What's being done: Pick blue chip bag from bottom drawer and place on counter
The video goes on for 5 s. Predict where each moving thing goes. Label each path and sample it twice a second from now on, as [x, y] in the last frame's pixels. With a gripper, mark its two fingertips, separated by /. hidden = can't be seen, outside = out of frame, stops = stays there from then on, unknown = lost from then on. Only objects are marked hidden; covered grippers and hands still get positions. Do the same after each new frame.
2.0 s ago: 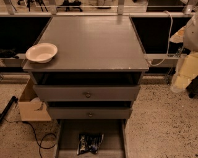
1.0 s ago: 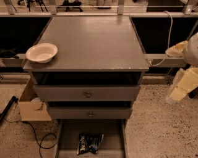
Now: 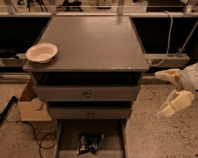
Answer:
robot gripper: [155, 74]/[159, 117] [154, 77]/[157, 119] [153, 80]/[155, 121] [151, 85]/[152, 126] [146, 95]/[145, 134] [137, 100]/[134, 131] [133, 106]/[131, 130] [138, 112]/[133, 134] [139, 114]/[136, 138] [140, 111]/[139, 141] [140, 111]/[139, 142]

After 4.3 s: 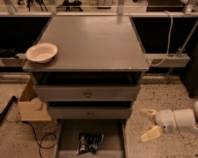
robot gripper: [140, 111]/[139, 141] [140, 111]/[139, 142] [139, 113]/[138, 143] [138, 117]/[136, 144] [135, 120]/[133, 146] [129, 124]/[128, 150] [122, 131]/[119, 155] [117, 137]/[113, 157] [115, 136]/[108, 156] [114, 135]/[105, 155] [112, 136]/[103, 156]

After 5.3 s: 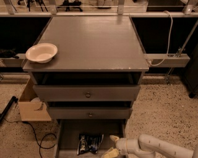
robot gripper: [110, 136]/[102, 157] [108, 135]/[99, 156] [106, 132]/[96, 154] [106, 133]/[96, 155] [105, 133]/[95, 155] [105, 132]/[94, 155] [105, 132]/[94, 156] [105, 131]/[92, 156] [105, 132]/[91, 157] [104, 133]/[91, 157] [104, 134]/[91, 157]

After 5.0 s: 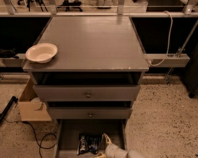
robot gripper: [104, 134]/[91, 157] [106, 133]/[92, 157] [105, 132]/[92, 156] [103, 132]/[91, 156] [101, 131]/[90, 156] [101, 129]/[89, 153] [101, 129]/[89, 152] [102, 130]/[90, 153] [101, 131]/[91, 155] [101, 132]/[91, 156] [100, 133]/[91, 157]

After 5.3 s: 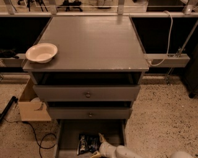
blue chip bag: [90, 143] [90, 143] [90, 143] [90, 142] [90, 143] [92, 140] [95, 137] [100, 135] [105, 132] [107, 130] [111, 127]
robot gripper: [99, 133]/[90, 157] [97, 136]/[90, 154] [94, 139]/[90, 150] [94, 141]/[91, 147] [93, 142]/[92, 145] [95, 140]/[94, 143] [99, 137]/[97, 140] [104, 135]/[102, 138] [109, 132]/[107, 135] [111, 130]/[109, 134] [115, 129]/[114, 132]

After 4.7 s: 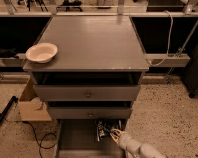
blue chip bag: [108, 129] [113, 127] [119, 125] [119, 124] [121, 119] [124, 113] [127, 108] [134, 95] [140, 86] [144, 83] [144, 80]
robot gripper: [112, 130]/[110, 133] [117, 129]/[116, 132] [123, 129]/[122, 133] [124, 127]/[122, 131] [127, 123]/[124, 127] [130, 117]/[127, 121] [132, 113]/[129, 117] [139, 100]/[136, 104] [145, 91]/[143, 95] [149, 88]/[147, 93] [149, 85]/[147, 90]

